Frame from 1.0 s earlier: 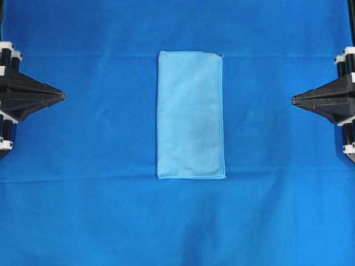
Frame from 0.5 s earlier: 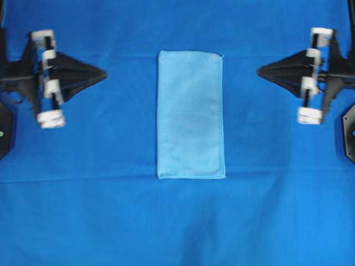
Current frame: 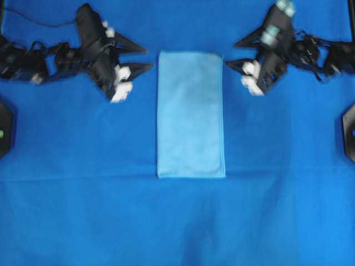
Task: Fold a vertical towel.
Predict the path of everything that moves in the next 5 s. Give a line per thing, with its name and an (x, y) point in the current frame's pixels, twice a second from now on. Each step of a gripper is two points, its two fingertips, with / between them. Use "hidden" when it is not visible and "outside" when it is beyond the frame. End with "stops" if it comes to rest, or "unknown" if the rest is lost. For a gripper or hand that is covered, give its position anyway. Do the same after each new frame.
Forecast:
light blue towel: (190, 115) (189, 113) (189, 111) (190, 102) (191, 94) (191, 95) (191, 110) (191, 119) stops
robot's left gripper: (146, 47)/(154, 67) (159, 43)/(172, 66) (166, 50)/(169, 55) (166, 47)/(168, 51) (163, 30)/(165, 34) (164, 26)/(166, 31) (162, 70)/(163, 75) (160, 125)/(159, 130) (162, 131)/(162, 136) (163, 126)/(162, 149) (154, 145)/(149, 171)
robot's right gripper: (223, 67)/(236, 39) (210, 64)/(223, 40) (213, 60)/(219, 49) (214, 54)/(219, 44) (214, 37)/(220, 28) (218, 29)/(224, 19) (222, 74)/(225, 62) (221, 120)/(223, 108) (220, 125)/(222, 114) (220, 141)/(223, 112) (225, 160)/(226, 128)

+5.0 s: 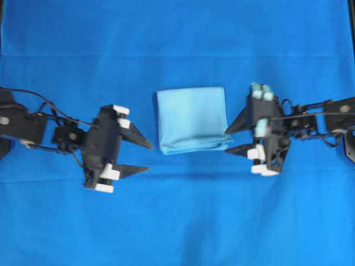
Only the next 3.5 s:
robot's left gripper: (153, 145)/(148, 171) (117, 129)/(111, 159) (61, 110)/(55, 141) (48, 103)/(43, 132) stops
robot's right gripper: (226, 159)/(226, 127) (261, 137)/(259, 97) (304, 121)/(304, 83) (306, 123)/(306, 86) stops

